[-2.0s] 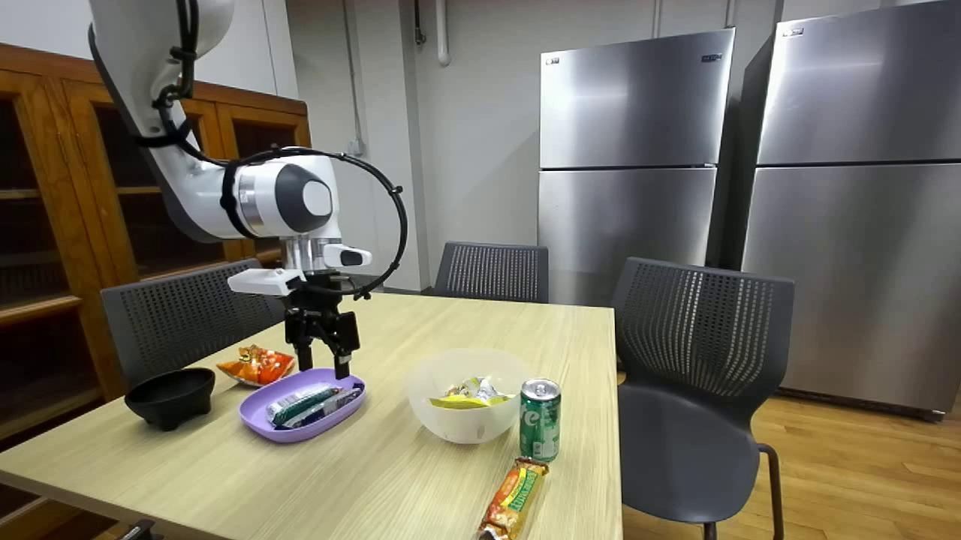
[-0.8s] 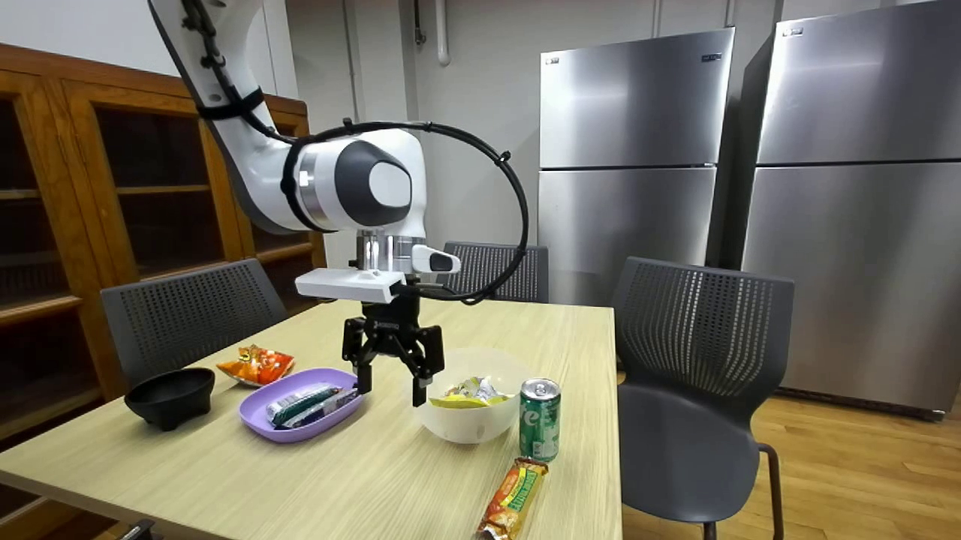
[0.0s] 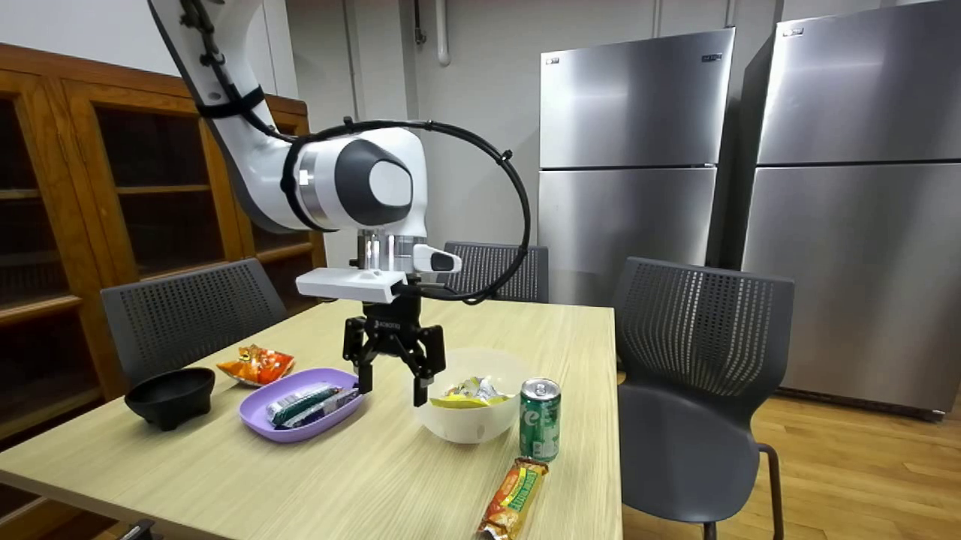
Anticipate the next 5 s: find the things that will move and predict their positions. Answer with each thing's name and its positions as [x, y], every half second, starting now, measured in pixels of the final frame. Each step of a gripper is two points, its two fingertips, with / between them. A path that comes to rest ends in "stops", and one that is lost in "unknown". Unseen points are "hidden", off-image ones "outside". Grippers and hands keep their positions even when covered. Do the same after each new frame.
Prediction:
orange-wrapped granola bar: [512, 501] [512, 501] [512, 501] [512, 501] [512, 501] [511, 501] [510, 500] [504, 493] [492, 480] [480, 466] [459, 447]
gripper: [420, 404]/[367, 394] [457, 416]/[398, 406] [491, 434]/[424, 428] [506, 455]/[438, 445] [521, 486]/[453, 471] [536, 496]/[468, 479] [548, 503]/[480, 485] [537, 506]/[497, 494] [530, 503]/[500, 494] [508, 473]/[479, 467] [473, 443]/[444, 438]

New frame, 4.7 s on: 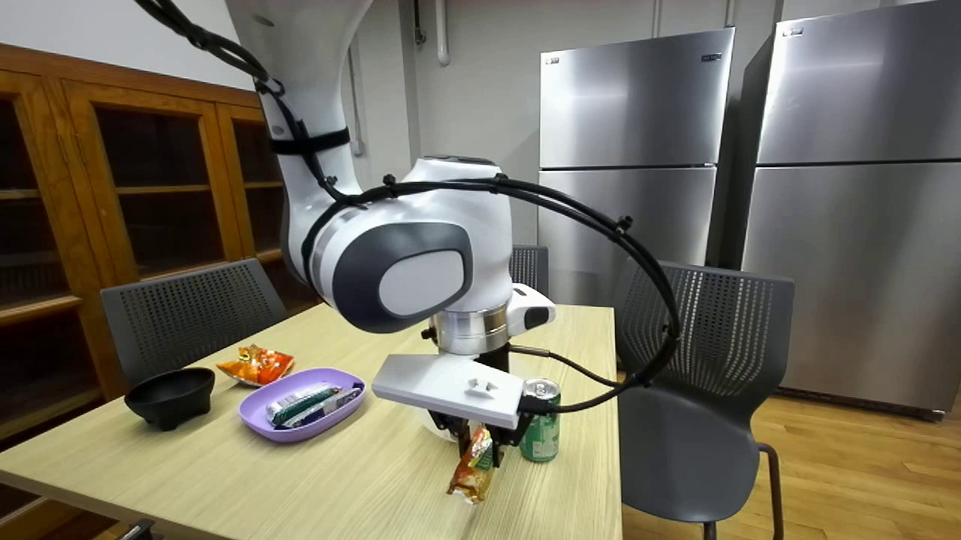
orange-wrapped granola bar: [476, 462] [450, 439] [425, 416] [399, 391] [368, 375] [346, 369] [336, 365] [328, 361] [317, 360] [305, 363] [292, 369]
gripper: [497, 462]/[467, 456] [462, 438]/[434, 433] [444, 422]/[417, 414] [420, 391]/[395, 384] [388, 376]/[363, 369] [361, 370]/[339, 364] [348, 368]/[327, 363] [344, 364]/[323, 359] [330, 361]/[310, 358] [316, 365]/[296, 362] [304, 369]/[285, 366]

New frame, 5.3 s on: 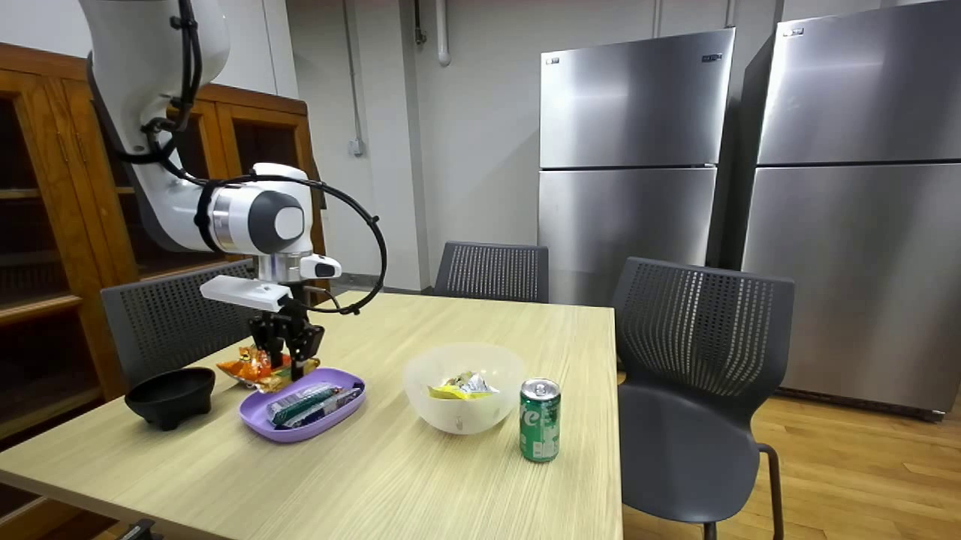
orange-wrapped granola bar: [284, 375] [281, 383] [278, 388] [278, 396] stops
gripper: [297, 377]/[279, 374] [293, 386]/[275, 381] [289, 390]/[271, 385] [300, 387]/[263, 376] [306, 371]/[266, 359] [305, 376]/[265, 364] [305, 376]/[265, 364] [306, 376]/[266, 364] [301, 358]/[259, 350] [290, 342]/[247, 336] [287, 335]/[244, 332]

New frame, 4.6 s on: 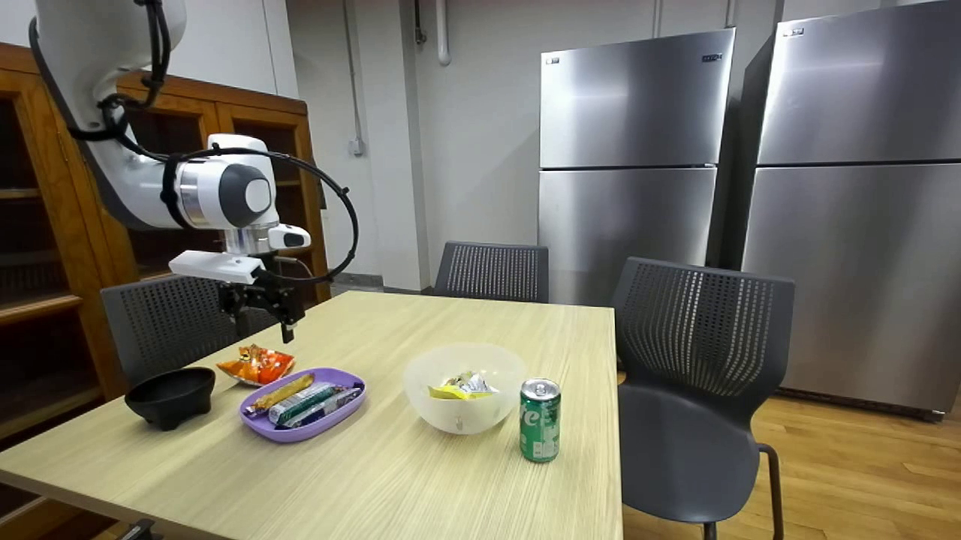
orange chip bag: [258, 366] [258, 366] [258, 366] [259, 366] [259, 366] [260, 366] [261, 366] [276, 337] [299, 314] [328, 302] [360, 304]
gripper: [288, 340]/[245, 335] [286, 335]/[242, 332] [280, 335]/[236, 334] [275, 345]/[231, 346] [271, 346]/[239, 348] [260, 352]/[254, 352] [258, 353]/[258, 353] [273, 324]/[272, 324] [294, 294]/[294, 294] [326, 285]/[326, 285] [358, 285]/[357, 285]

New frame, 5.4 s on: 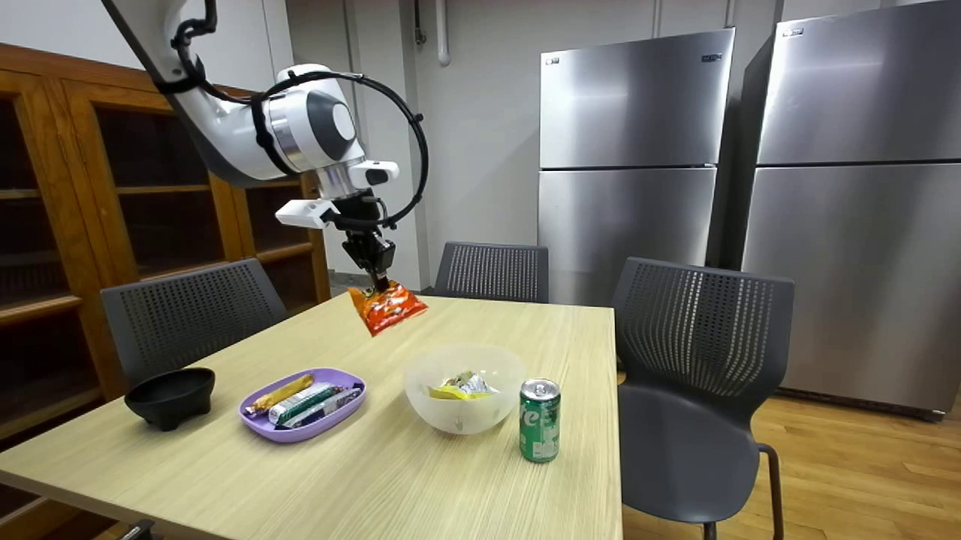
orange chip bag: [386, 307] [410, 310] [431, 328] [445, 342] [447, 346] [448, 350] stops
gripper: [384, 289]/[384, 289] [408, 290]/[407, 290] [437, 307]/[437, 307] [443, 327]/[442, 327] [446, 331]/[445, 331] [448, 334]/[448, 334] [449, 335]/[446, 333] [452, 329]/[435, 319] [446, 322]/[418, 310] [421, 326]/[386, 316] [385, 340]/[337, 332]

